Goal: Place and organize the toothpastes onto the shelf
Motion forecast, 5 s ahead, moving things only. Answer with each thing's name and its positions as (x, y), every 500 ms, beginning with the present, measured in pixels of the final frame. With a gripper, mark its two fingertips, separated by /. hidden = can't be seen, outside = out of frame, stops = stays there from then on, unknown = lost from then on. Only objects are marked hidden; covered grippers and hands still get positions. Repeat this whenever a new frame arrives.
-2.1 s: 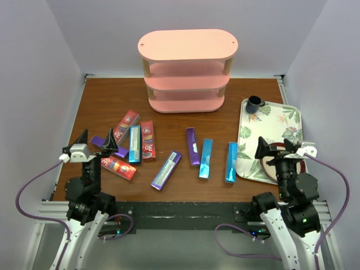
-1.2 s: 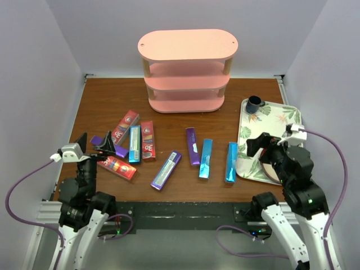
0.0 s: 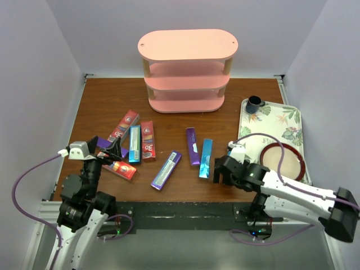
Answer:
blue toothpaste box: (231, 163) (231, 163) (231, 162) (228, 157) (224, 136) (218, 118) (212, 106) (209, 99) stops
robot's right gripper: (216, 176)/(236, 177) (218, 174)/(233, 176) (221, 175)/(233, 177) (222, 173)/(229, 173) (222, 151)/(230, 151) (216, 132)/(223, 131) (208, 110)/(214, 110) (207, 109)/(213, 108) (205, 101)/(218, 100) (205, 105)/(222, 105) (198, 116)/(214, 115)

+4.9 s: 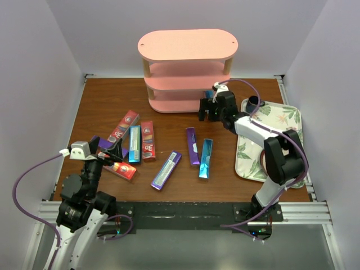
blue toothpaste box: (206, 159) (206, 159) (206, 159) (206, 159) (206, 159) (206, 159) (206, 159) (205, 158) (208, 153) (206, 141) (193, 118)
robot's right gripper: (199, 114)/(216, 113) (195, 120)/(211, 119) (194, 113)/(210, 112) (200, 121)/(217, 120) (199, 150)/(218, 150) (195, 178)/(214, 176) (195, 176)/(211, 175) (198, 174)/(208, 174) (204, 171)/(213, 171) (205, 159)/(214, 157) (192, 129)/(200, 128)

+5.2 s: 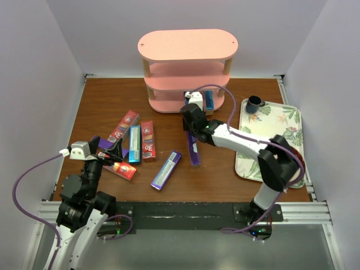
blue toothpaste box: (189, 110) (190, 104) (190, 100) stops
robot's left gripper: (99, 136)/(120, 137) (100, 136)/(121, 138) (100, 137)/(121, 138) (100, 136)/(121, 138) (100, 136)/(121, 138) (101, 137)/(121, 138) (119, 143)/(139, 141) (121, 139)/(138, 138) (127, 138)/(142, 137) (126, 135)/(141, 134) (124, 137)/(138, 135)
robot's right gripper: (188, 121)/(196, 120) (188, 114)/(195, 114) (188, 108)/(195, 108) (187, 108)/(196, 107) (184, 108)/(200, 107) (193, 117)/(212, 116) (208, 132)/(227, 130) (213, 142)/(233, 140) (214, 145)/(233, 143) stops

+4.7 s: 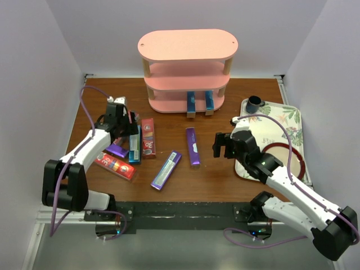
blue toothpaste box: (135, 145) (137, 144) (137, 144) (135, 145) (135, 139) (142, 132) (153, 134) (153, 133) (152, 132) (151, 131) (160, 122)
robot's left gripper: (122, 132)/(137, 130) (125, 137)/(139, 136) (127, 137)/(141, 136) (130, 141)/(142, 140) (133, 138)/(142, 137) (142, 129)/(149, 127) (152, 130)/(154, 127) (152, 129)/(153, 126) (152, 129)/(153, 126) (142, 124)/(151, 120) (96, 118)/(118, 113)
robot's right gripper: (213, 146)/(233, 144) (213, 147)/(233, 146) (214, 148)/(233, 146) (213, 148)/(232, 146) (211, 148)/(230, 146) (199, 147)/(216, 144) (171, 160)/(187, 151) (151, 158)/(168, 146) (150, 153)/(160, 147) (153, 151)/(161, 146) (162, 142)/(170, 139)

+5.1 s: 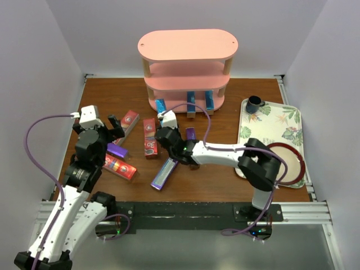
blue toothpaste box: (164, 119) (169, 105) (169, 101) stops
purple toothpaste box: (193, 147) (193, 147) (193, 147) (193, 147) (193, 147) (193, 147) (193, 147) (193, 147) (193, 147) (193, 147) (195, 140)
robot's left gripper: (96, 125)/(118, 120) (99, 127)/(121, 123) (102, 127)/(124, 125) (102, 128)/(124, 125) (102, 128)/(125, 125) (106, 127)/(128, 126) (112, 127)/(134, 127) stops
robot's right gripper: (164, 134)/(172, 132) (165, 118)/(173, 117) (163, 111)/(171, 111) (165, 110)/(174, 110) (163, 111)/(176, 111) (162, 110)/(181, 109) (183, 129)/(202, 125) (189, 154)/(207, 148) (186, 160)/(203, 156) (189, 162)/(200, 160) (194, 159)/(201, 157)

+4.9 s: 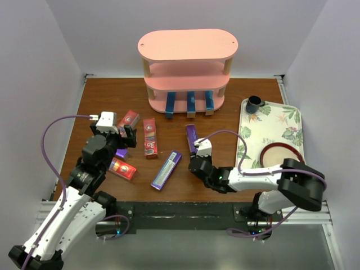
purple toothpaste box: (193, 144) (201, 119) (208, 94) (209, 77) stops
robot's left gripper: (114, 127)/(135, 129) (115, 127)/(136, 128) (115, 127)/(136, 129) (116, 127)/(137, 129) (116, 127)/(137, 129) (117, 127)/(138, 129) (120, 127)/(140, 130) (141, 134)/(157, 141) (158, 154)/(173, 162) (164, 158)/(178, 165) (169, 160)/(178, 165)
robot's right gripper: (192, 160)/(200, 158) (200, 142)/(208, 140) (207, 109)/(216, 107) (206, 86)/(214, 85) (208, 86)/(217, 85) (205, 87)/(221, 86) (209, 88)/(230, 87) (219, 119)/(239, 119) (217, 136)/(236, 136) (212, 144)/(229, 145) (210, 146)/(227, 147)

